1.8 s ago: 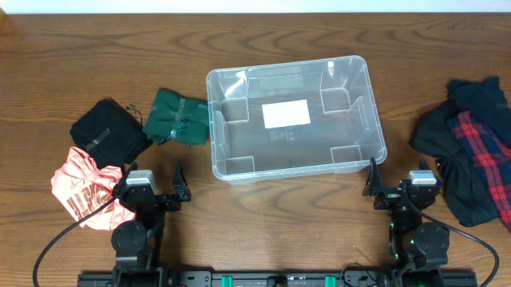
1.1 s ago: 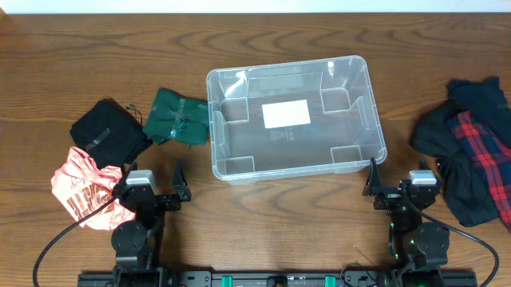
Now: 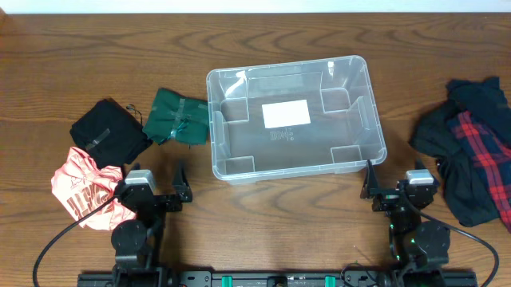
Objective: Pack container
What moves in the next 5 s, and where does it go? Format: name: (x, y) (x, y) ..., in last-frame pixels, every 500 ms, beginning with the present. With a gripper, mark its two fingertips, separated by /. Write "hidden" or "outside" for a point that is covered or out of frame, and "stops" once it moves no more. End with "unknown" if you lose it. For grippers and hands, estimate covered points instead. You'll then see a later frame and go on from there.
clear plastic bin: (295, 118) (295, 118) (295, 118) (295, 118) (297, 114) (299, 112) (299, 112) (299, 112) (299, 112) (285, 111) (272, 108)
red plaid shirt: (487, 162) (487, 162) (487, 162) (487, 162) (487, 162) (487, 162) (486, 159) (485, 156) (485, 154) (390, 72) (332, 52)
large black garment: (463, 161) (463, 161) (463, 161) (463, 161) (463, 161) (463, 161) (463, 161) (463, 161) (463, 159) (398, 114) (355, 98)
navy taped clothing bundle: (483, 104) (483, 104) (483, 104) (483, 104) (483, 104) (483, 104) (483, 104) (483, 104) (483, 104) (449, 82) (436, 73)
robot's left gripper: (139, 164)/(180, 162) (145, 158)/(186, 155) (168, 194)/(206, 186) (202, 179)/(213, 179) (212, 173)/(221, 174) (176, 162)/(217, 164) (136, 155)/(179, 146) stops
robot's right gripper: (370, 161)/(415, 159) (395, 151)/(447, 155) (392, 132)/(445, 134) (406, 137)/(456, 144) (410, 139)/(461, 147) (425, 143)/(477, 154) (473, 163)/outside (482, 169)/outside (496, 170)/(497, 170) (452, 71)/(454, 71) (358, 72)/(360, 71)

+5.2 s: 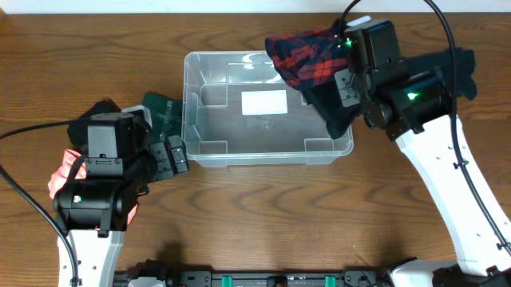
red plaid shirt: (319, 60) (363, 45) (450, 34) (458, 68) (435, 112) (426, 129) (424, 129) (426, 130) (404, 107) (368, 72) (311, 76)
large black garment: (343, 100) (367, 108) (431, 121) (460, 143) (434, 143) (424, 143) stops
robot's right gripper: (360, 70)/(361, 69) (400, 61)/(401, 61) outside (489, 107)/(490, 107) (443, 136)/(452, 137) (428, 130)/(457, 133) (411, 120)/(443, 122) (418, 119)/(444, 122) (432, 123)/(434, 123) (414, 50)/(415, 50) (294, 71)/(295, 70)

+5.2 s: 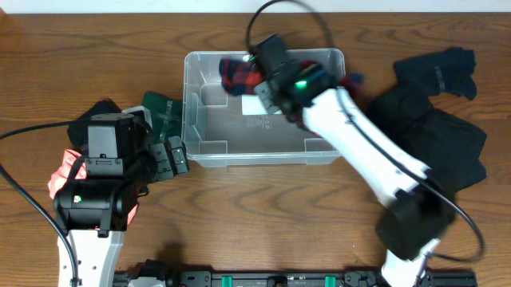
red plaid shirt: (283, 88) (269, 116) stops
large black garment: (424, 143) (424, 143) (424, 143) (424, 143) (423, 138) (407, 128) (332, 112) (276, 100) (273, 103) stops
robot's left gripper: (140, 156)/(182, 147) (140, 156)/(182, 147) (140, 156)/(182, 147) (140, 156)/(182, 147) (140, 156)/(182, 147) (140, 156)/(182, 147) (140, 156)/(182, 147) (107, 168)/(148, 148) stops
robot's right gripper: (275, 90)/(276, 89) (248, 124)/(279, 101) (406, 78)/(461, 71) (384, 148)/(424, 139) (402, 147)/(412, 145) (420, 106)/(422, 105) (312, 73)/(314, 72) (263, 124)/(264, 123) (270, 95)/(304, 70) (410, 59)/(456, 59) (416, 70)/(433, 99)

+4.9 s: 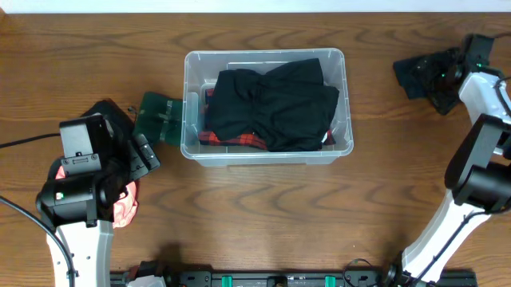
navy taped clothing bundle: (434, 73) (428, 69) (415, 53) (351, 45) (256, 89) (225, 119) stops
robot's right gripper: (413, 73)/(433, 101) (416, 78)/(416, 78) (418, 74)/(418, 74) (342, 56)/(342, 56) (246, 96)/(246, 96) (231, 143)/(233, 142) (237, 102)/(260, 83) (250, 107)/(250, 107) (231, 105)/(233, 103) (251, 90)/(283, 68) (320, 103)/(324, 102)

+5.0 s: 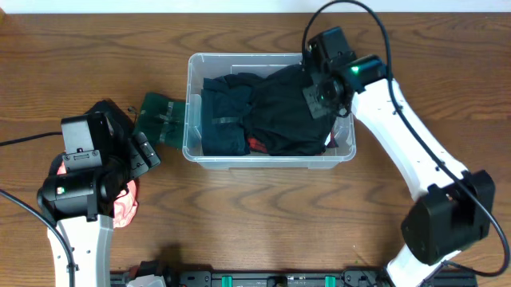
clear plastic bin: (269, 109) (285, 110) (299, 111) (304, 111) (303, 111) (297, 110) (291, 110) stops
red plaid shirt: (269, 122) (286, 122) (300, 123) (305, 123) (304, 123) (298, 123) (291, 123) stops
large black garment: (278, 109) (293, 108) (306, 107) (312, 106) (312, 106) (307, 107) (303, 108) stops
navy taped clothing bundle: (226, 116) (241, 120) (253, 124) (258, 125) (257, 125) (251, 123) (246, 120) stops
robot's left gripper: (107, 170)/(147, 148) (107, 170)/(147, 148) (107, 170)/(147, 148) (107, 170)/(147, 148) (107, 170)/(147, 148) (107, 170)/(147, 148) (107, 170)/(147, 148) (107, 171)/(147, 149) (138, 148)/(168, 124) (163, 152)/(178, 120) (169, 134)/(172, 128)
robot's right gripper: (320, 103)/(324, 102) (355, 118)/(357, 118) (376, 129)/(376, 129) (366, 115)/(367, 115) (422, 122)/(422, 122) (394, 144)/(394, 144) (380, 152)/(380, 152) (380, 144)/(405, 150) (383, 144)/(413, 151) stops

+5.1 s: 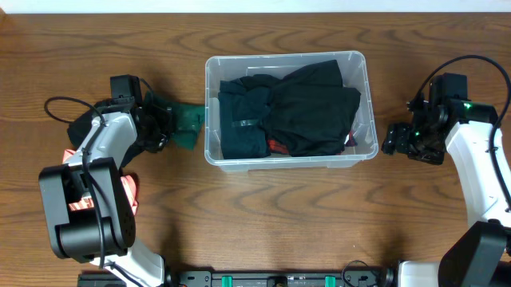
green taped clothing bundle: (174, 120) (230, 114) (321, 105) (329, 112) (338, 119) (340, 118) (338, 113) (336, 109) stops
robot's left gripper: (170, 132)/(171, 130) (162, 76)/(164, 75) (310, 116)/(311, 117) (330, 126)/(333, 128) (278, 105)/(311, 114) (324, 121)/(345, 134) (317, 116)/(343, 130) (181, 96)/(223, 94) (65, 207)/(83, 166) (69, 237)/(77, 197) (91, 206)/(95, 191)
robot's right gripper: (385, 147)/(415, 154) (402, 134)/(436, 142) (421, 133)/(461, 144) (422, 134)/(461, 145) stops

